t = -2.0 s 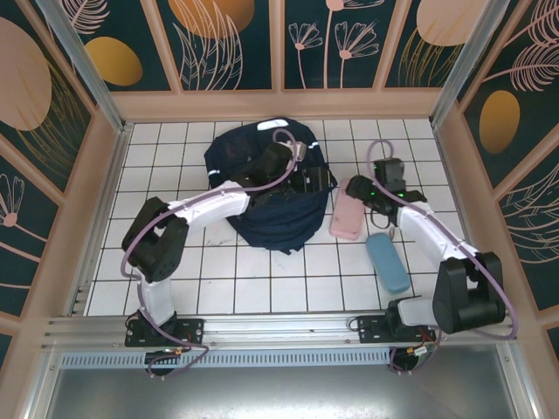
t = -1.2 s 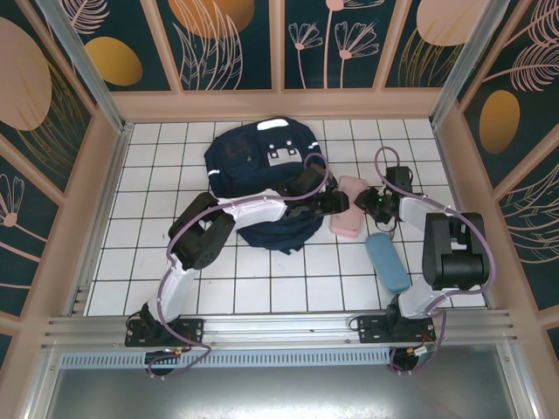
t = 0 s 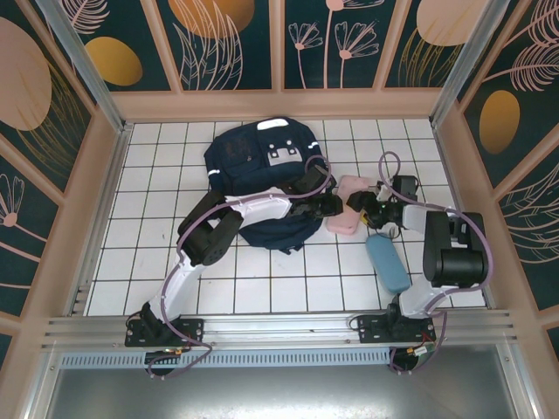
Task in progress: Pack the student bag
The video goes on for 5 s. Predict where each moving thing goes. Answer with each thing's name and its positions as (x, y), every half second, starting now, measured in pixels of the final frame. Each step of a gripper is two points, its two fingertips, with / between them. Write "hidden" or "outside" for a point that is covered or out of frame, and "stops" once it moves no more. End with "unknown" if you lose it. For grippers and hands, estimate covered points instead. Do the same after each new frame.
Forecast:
navy blue backpack: (269, 182) (267, 180) (267, 180) (267, 180) (265, 178) (264, 175) (263, 175) (262, 175) (259, 173) (265, 179) (269, 181)
pink pencil case: (349, 205) (347, 203) (355, 191) (359, 187) (359, 189) (350, 191) (312, 202) hidden hidden hidden hidden
robot's left gripper: (329, 211)/(339, 209) (328, 209)/(338, 208) (305, 187)/(327, 185) (280, 195)/(298, 207) (283, 197)/(290, 205) (283, 185)/(284, 185) (274, 167)/(274, 167) (270, 162)/(270, 162) (266, 160)/(267, 161) (273, 162)/(274, 162) (250, 165)/(272, 170)
robot's right gripper: (346, 202)/(355, 213) (351, 204)/(354, 209) (361, 192)/(365, 195) (364, 193)/(368, 197) (364, 193)/(368, 197) (362, 193)/(366, 197) (311, 208)/(315, 211) (281, 171)/(284, 176) (266, 150)/(273, 163) (287, 178)/(294, 195) (317, 188)/(330, 201)

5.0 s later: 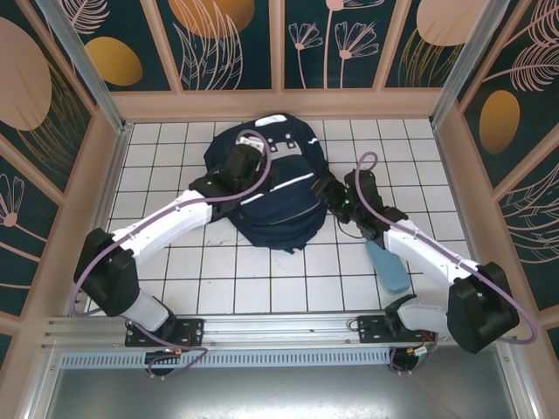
robot's left gripper: (249, 166)/(271, 170) (227, 181)/(252, 182) (211, 200)/(235, 198) (223, 207)/(244, 208) (241, 207)/(257, 213) (251, 203)/(255, 205) (252, 206)/(252, 206) (244, 209)/(253, 212) (245, 205)/(256, 211) (255, 207)/(255, 207) (243, 200)/(251, 204)
robot's right gripper: (317, 188)/(330, 201) (293, 194)/(304, 204) (286, 200)/(289, 205) (296, 179)/(297, 180) (297, 165)/(298, 166) stops

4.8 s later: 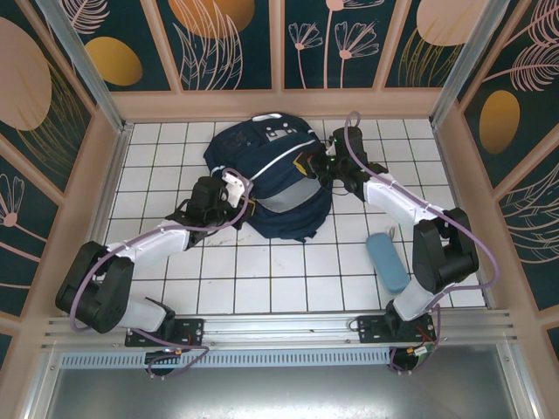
navy blue backpack: (271, 174) (271, 174) (271, 174) (271, 173) (269, 168) (273, 167) (279, 165) stops
robot's left gripper: (253, 204)/(253, 204) (243, 201)/(253, 207) (254, 202)/(254, 202) (253, 204)/(253, 204) (281, 212)/(281, 212) (246, 188)/(263, 187) (239, 193)/(254, 185) (257, 199)/(264, 192) (267, 197)/(272, 190) (272, 189)/(272, 189) (271, 182)/(271, 182)
robot's right gripper: (296, 161)/(297, 162) (296, 161)/(297, 162) (297, 161)/(297, 162) (295, 163)/(295, 163) (290, 165)/(290, 165) (312, 159)/(316, 163) (293, 193)/(301, 197) (292, 204)/(298, 207) (292, 203)/(297, 206) (292, 206)/(299, 209) (286, 197)/(296, 202)

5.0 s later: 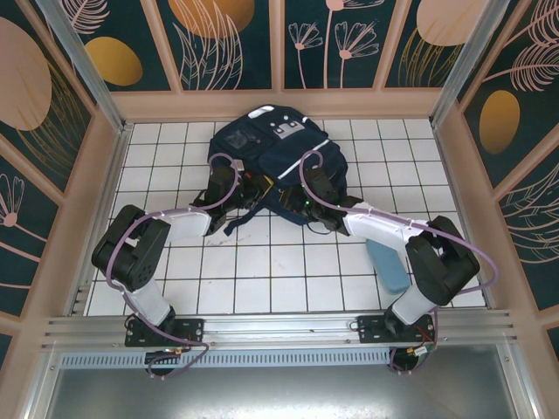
navy blue backpack: (279, 165) (279, 165) (278, 165) (269, 166) (261, 167) (253, 170) (244, 174) (236, 178) stops
robot's left gripper: (271, 182)/(271, 182) (271, 182)/(271, 182) (270, 183)/(270, 183) (263, 187)/(263, 187) (236, 184)/(236, 184) (197, 200)/(208, 188) (215, 224)/(223, 211) (223, 212)/(227, 202) (226, 207)/(226, 207) (224, 208)/(224, 208) (221, 209)/(221, 208)
robot's right gripper: (285, 197)/(296, 202) (285, 197)/(291, 200) (289, 198)/(289, 198) (317, 197)/(317, 197) (322, 177)/(322, 177) (293, 192)/(293, 192) (253, 211)/(253, 211) (248, 214)/(248, 214) (270, 207)/(271, 207) (295, 168)/(296, 168) (280, 173)/(292, 170)

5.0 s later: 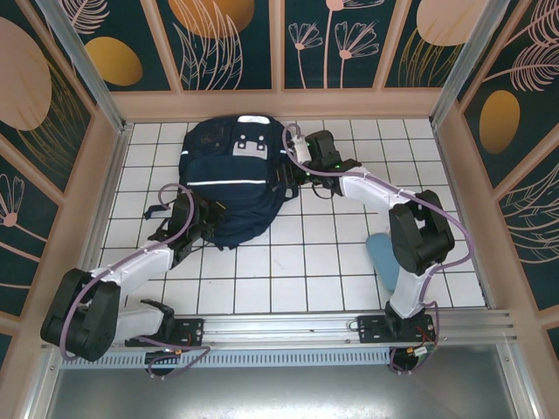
navy blue backpack: (235, 178) (228, 183) (224, 186) stops
robot's left gripper: (221, 209)/(221, 208) (206, 214)/(206, 214) (202, 217)/(202, 217) (202, 211)/(202, 211) (202, 211)/(202, 211) (203, 212)/(203, 212) (204, 212)/(204, 211) (187, 220)/(199, 206) (182, 218)/(195, 203) (180, 218)/(193, 203) (177, 212)/(192, 197)
robot's right gripper: (281, 173)/(292, 170) (273, 205)/(280, 195) (267, 208)/(270, 195) (262, 204)/(265, 191) (264, 202)/(264, 202) (274, 178)/(274, 178) (273, 183)/(279, 172) (259, 199)/(264, 179) (257, 203)/(261, 184) (255, 197)/(256, 195) (273, 187)/(273, 186)

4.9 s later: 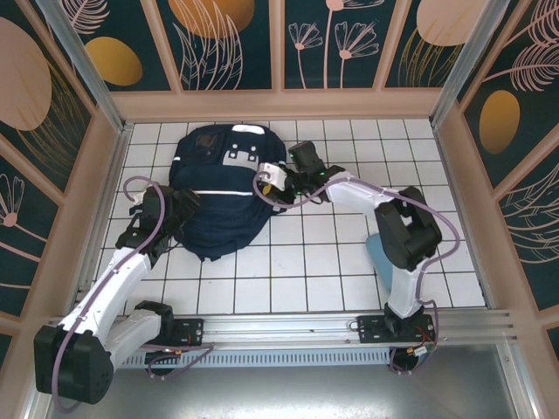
navy blue backpack: (225, 188) (225, 188) (225, 188) (228, 188) (238, 187) (250, 189) (261, 192) (273, 196) (274, 199) (268, 187) (272, 183)
robot's left gripper: (176, 212)/(190, 197) (182, 211)/(197, 196) (171, 210)/(187, 194) (171, 210)/(187, 194) (183, 206)/(198, 191) (218, 219)/(229, 207) (227, 214)/(233, 207) (231, 208)/(234, 204) (228, 206)/(231, 203) (228, 197)/(231, 194) (235, 194)/(238, 191)
robot's right gripper: (265, 193)/(265, 192) (281, 189)/(286, 177) (256, 205)/(260, 189) (258, 196)/(258, 196) (287, 177)/(287, 177) (294, 185)/(295, 184) (303, 200)/(303, 199) (306, 215)/(306, 215) (298, 226)/(298, 226) (304, 196)/(304, 195) (298, 208)/(298, 208)

